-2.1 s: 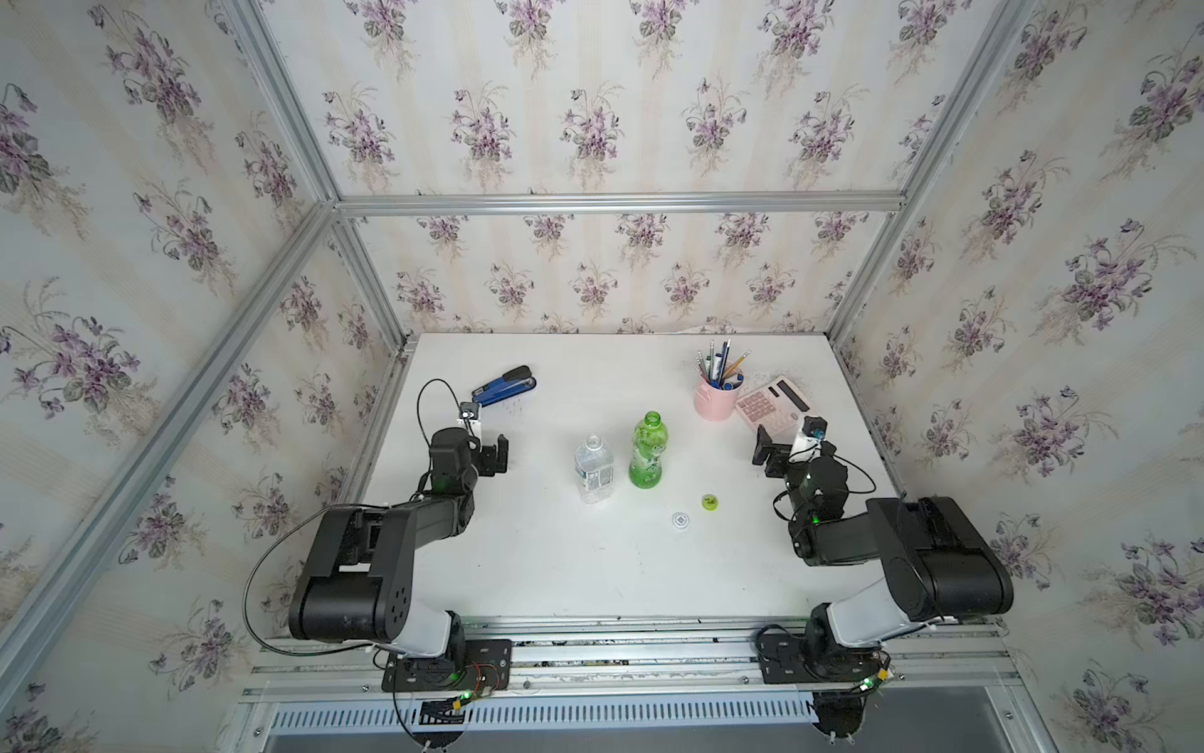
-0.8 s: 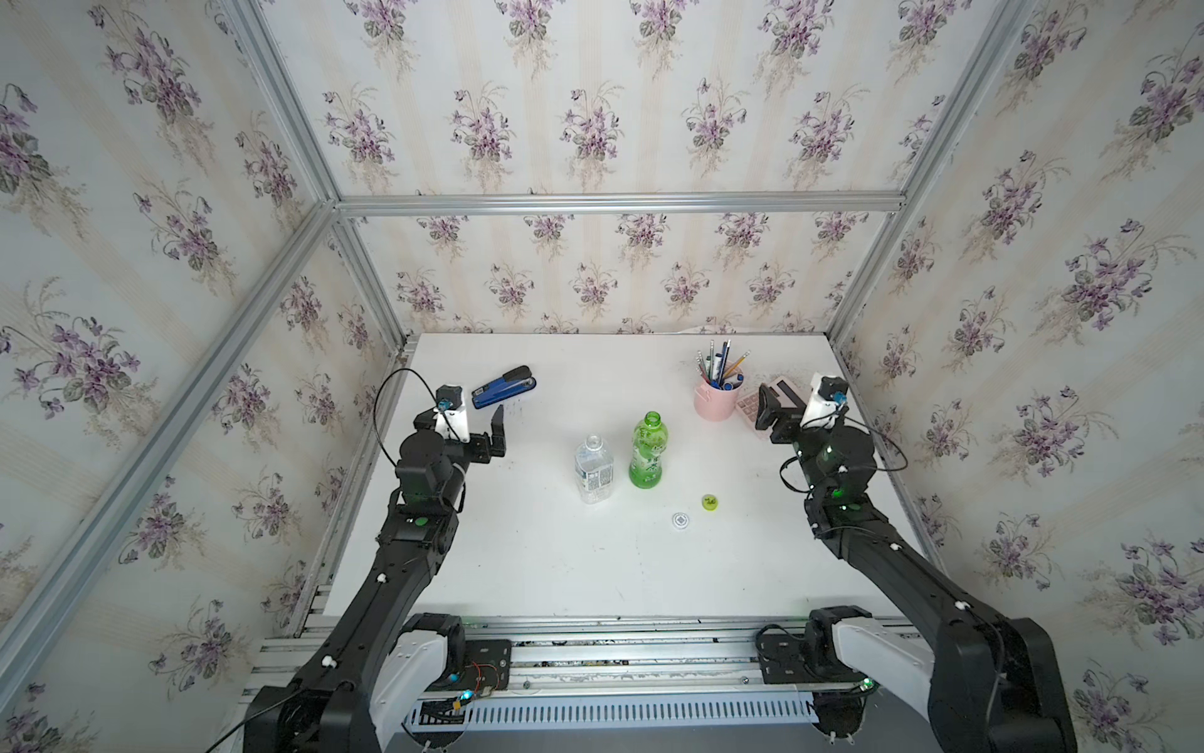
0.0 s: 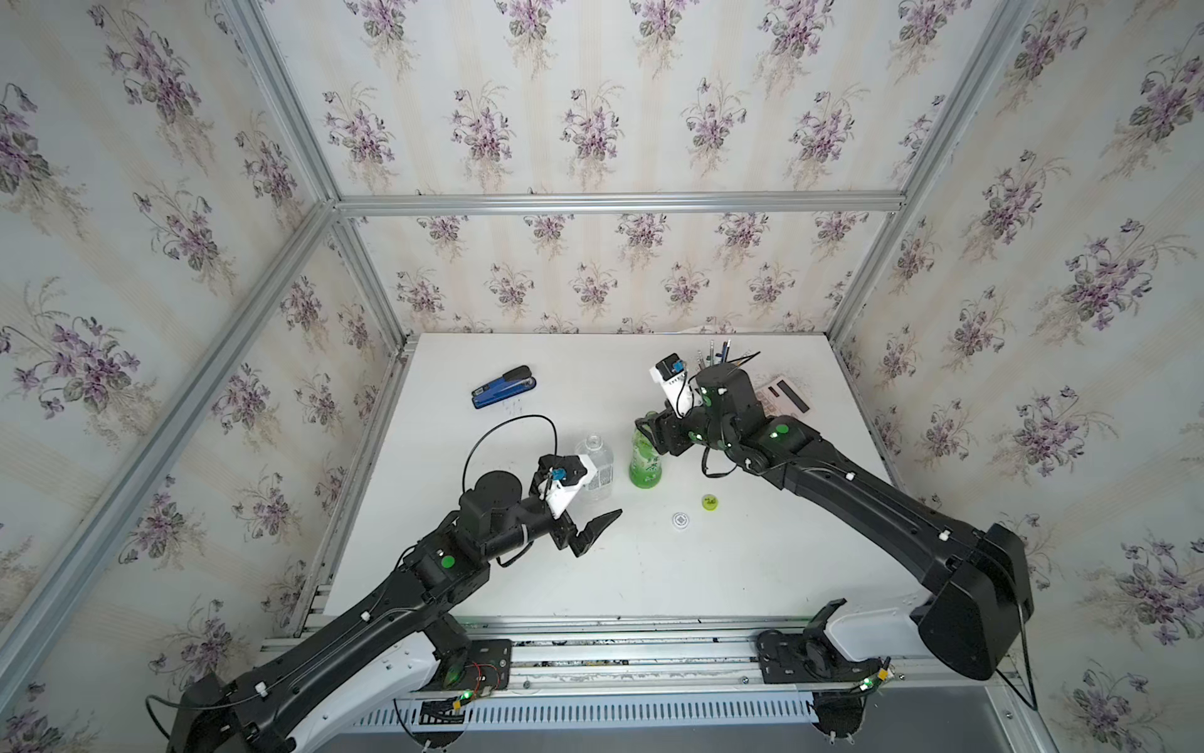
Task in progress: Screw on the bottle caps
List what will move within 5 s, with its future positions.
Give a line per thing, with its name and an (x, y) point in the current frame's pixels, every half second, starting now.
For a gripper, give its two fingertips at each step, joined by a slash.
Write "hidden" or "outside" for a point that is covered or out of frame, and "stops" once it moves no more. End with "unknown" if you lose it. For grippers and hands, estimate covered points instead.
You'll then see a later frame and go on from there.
green plastic bottle: (647, 452) (647, 452) (658, 463) (650, 482) (647, 510) stops
robot's left gripper: (588, 461)/(619, 510) (593, 463)/(626, 508) (616, 467)/(646, 513) (628, 454)/(660, 500) (627, 467)/(658, 513) (634, 473)/(657, 506) stops
robot's right gripper: (638, 424)/(665, 406) (633, 425)/(648, 414) (648, 433)/(659, 425) (645, 446)/(654, 439) (641, 475)/(649, 467) (633, 475)/(641, 467) (622, 477)/(645, 455) (672, 432)/(711, 427) (702, 483)/(731, 483) (704, 497)/(725, 497) (701, 503)/(720, 502)

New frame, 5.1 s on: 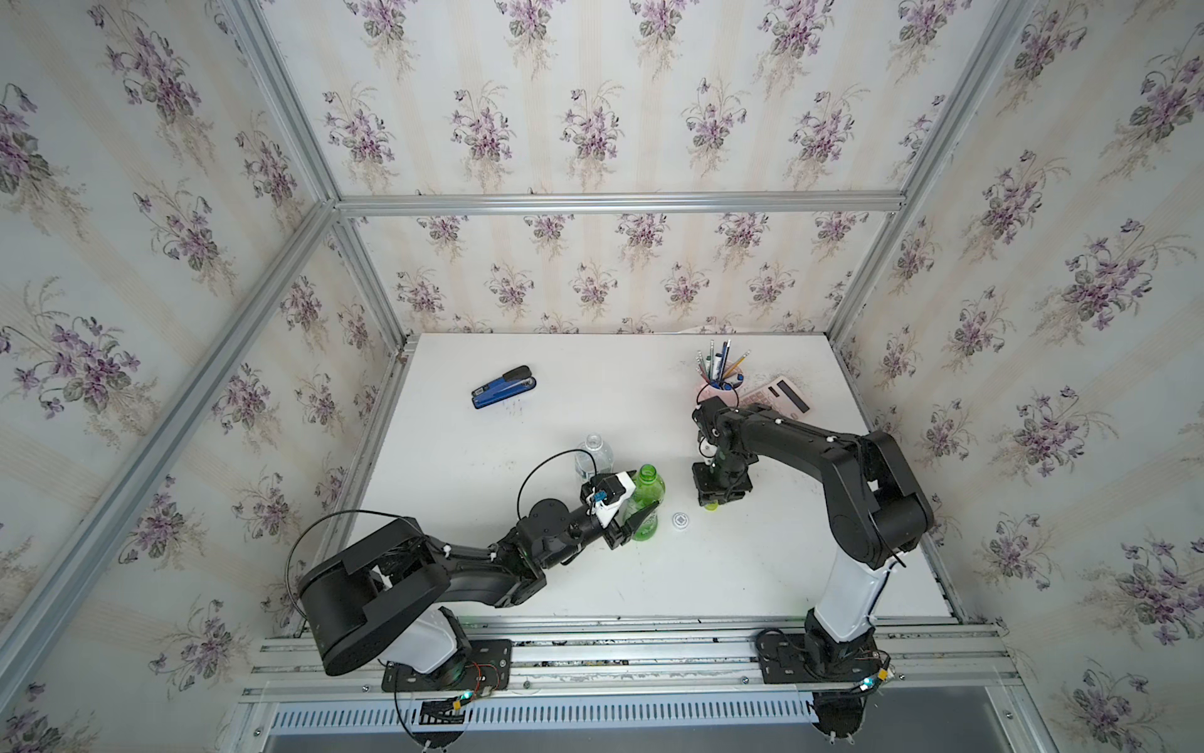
yellow bottle cap: (709, 503) (711, 501) (681, 463) (685, 456) (673, 462) (661, 469) stops
robot's right gripper: (701, 503)/(718, 502) (703, 499)/(716, 498) (678, 465)/(691, 462) (680, 459)/(693, 455) (665, 472)/(678, 467) (655, 474)/(668, 469) stops

